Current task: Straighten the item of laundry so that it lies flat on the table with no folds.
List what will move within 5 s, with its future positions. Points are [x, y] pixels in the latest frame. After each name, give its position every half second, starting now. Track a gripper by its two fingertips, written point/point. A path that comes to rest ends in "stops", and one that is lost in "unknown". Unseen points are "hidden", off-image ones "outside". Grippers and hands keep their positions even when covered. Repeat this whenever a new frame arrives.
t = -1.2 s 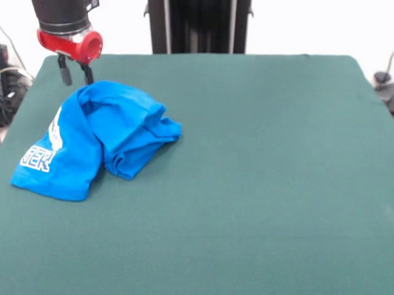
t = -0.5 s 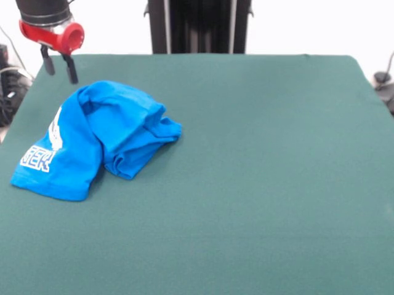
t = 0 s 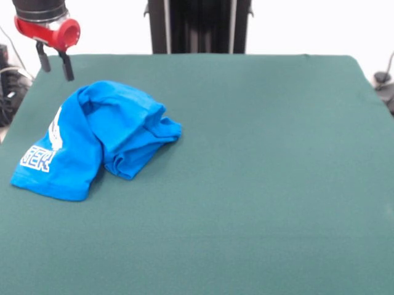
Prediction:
blue T-shirt with white print: [96, 138] [96, 138] [96, 138] [96, 138] [96, 138] [96, 139] [95, 142] [84, 151] [56, 163] [24, 169] [16, 171]
gripper: [72, 83]/[56, 76] [74, 85]/[57, 78] [86, 90]/[68, 83] [101, 99]/[83, 93] [116, 109]/[98, 104] [135, 117]/[117, 112] [152, 125]/[133, 120] [137, 146]/[118, 141] [86, 163]/[68, 157] [43, 167]/[24, 160] [34, 166]/[31, 165]

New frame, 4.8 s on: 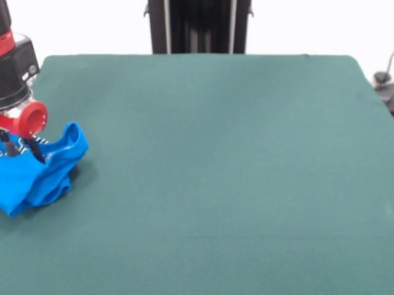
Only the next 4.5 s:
blue T-shirt with white print: [16, 171] [16, 170] [22, 162] [38, 141] [70, 129] [112, 120] [156, 105] [175, 92] [168, 92] [159, 97]
gripper: [41, 169]/[24, 162] [33, 166]/[33, 166] [35, 163]/[35, 163] [55, 119]/[55, 119] [97, 96]/[97, 96] [140, 82]/[140, 82] [182, 62]/[182, 62] [201, 49]/[201, 49] [190, 49]/[190, 49] [172, 60]/[172, 60]

